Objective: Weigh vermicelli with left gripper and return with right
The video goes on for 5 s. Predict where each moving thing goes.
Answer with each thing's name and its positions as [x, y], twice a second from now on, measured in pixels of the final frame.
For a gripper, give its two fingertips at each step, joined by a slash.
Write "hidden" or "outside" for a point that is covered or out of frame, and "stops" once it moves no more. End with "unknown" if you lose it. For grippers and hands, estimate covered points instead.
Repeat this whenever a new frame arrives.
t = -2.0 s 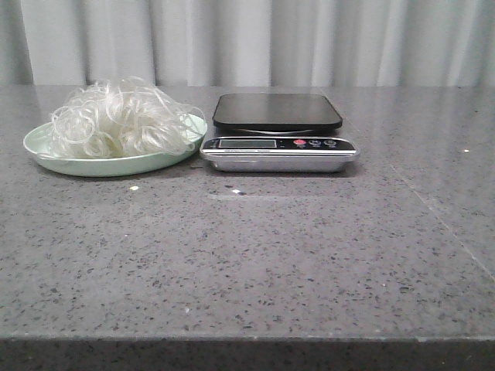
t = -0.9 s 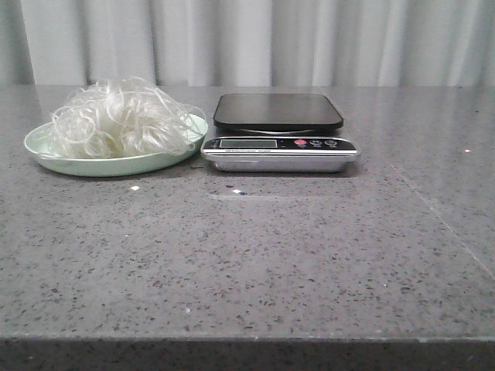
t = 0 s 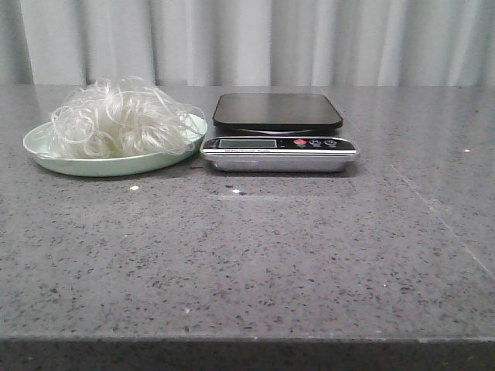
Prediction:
white vermicelli bundle: [121, 121] [121, 121] [121, 121] [121, 121] [136, 86] [224, 20] [269, 71] [275, 89] stops
left gripper: outside outside outside [87, 91]/[151, 90] [110, 52]/[148, 55] outside [254, 46]/[299, 44] outside outside outside outside

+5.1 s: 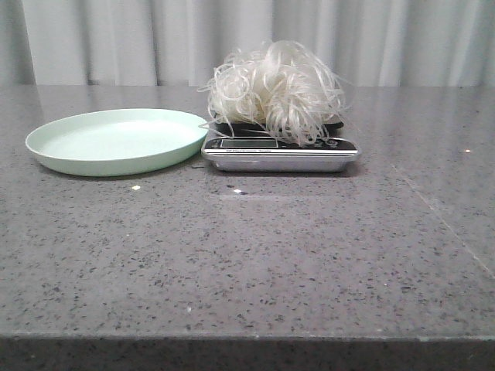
white vermicelli bundle: [275, 89] [275, 89] [275, 89] [275, 89] [275, 89] [273, 90] [240, 89] [110, 62] [108, 119] stops
right gripper: outside outside outside outside outside [249, 49]/[304, 48] [224, 61]/[256, 59] [97, 27]/[135, 30] [78, 80]/[142, 85] outside outside

